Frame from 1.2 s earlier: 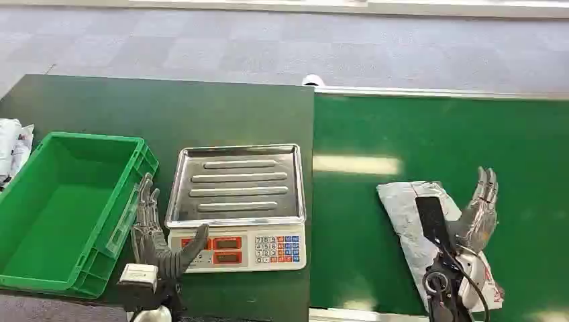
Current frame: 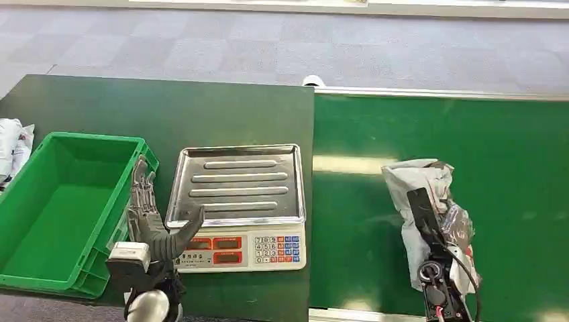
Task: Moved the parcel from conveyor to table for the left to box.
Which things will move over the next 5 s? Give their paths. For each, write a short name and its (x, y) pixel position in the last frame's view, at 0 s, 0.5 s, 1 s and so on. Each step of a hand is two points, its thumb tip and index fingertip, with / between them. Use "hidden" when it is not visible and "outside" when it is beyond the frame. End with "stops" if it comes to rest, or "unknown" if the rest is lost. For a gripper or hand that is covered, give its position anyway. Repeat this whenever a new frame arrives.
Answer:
grey plastic mailer parcel: (429, 226) (355, 198) (280, 170) (224, 169) (227, 188) (237, 190) (238, 189) (237, 189) (230, 188) (182, 173) (104, 179)
left robot hand: (201, 207)/(142, 157) (187, 198)/(121, 151) (172, 188)/(100, 145) (153, 183)/(74, 144) (158, 184)/(80, 140) (204, 194)/(152, 137) (228, 191)/(190, 151) (246, 185)/(216, 168) (239, 176)/(215, 173) (186, 162)/(157, 164) (103, 165)/(67, 175)
right robot hand: (420, 203)/(443, 196) (346, 184)/(358, 167) (273, 166)/(274, 139) (223, 170)/(214, 124) (225, 168)/(222, 112) (264, 141)/(310, 78) (275, 139)/(335, 73) (277, 144)/(339, 77) (280, 146)/(342, 79) (286, 150)/(349, 86) (291, 153)/(353, 92)

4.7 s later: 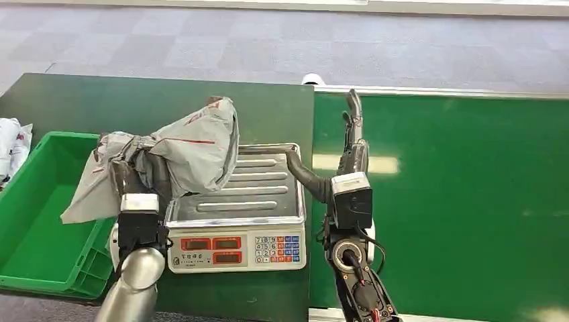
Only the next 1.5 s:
grey plastic mailer parcel: (153, 165) (71, 189) (65, 193) (59, 197)
left robot hand: (156, 156)/(123, 158) (68, 172)/(30, 187) (68, 183)/(16, 198) (69, 194)/(3, 210)
right robot hand: (290, 152)/(352, 90) (292, 154)/(354, 93) (289, 156)/(349, 96) (286, 158)/(343, 99)

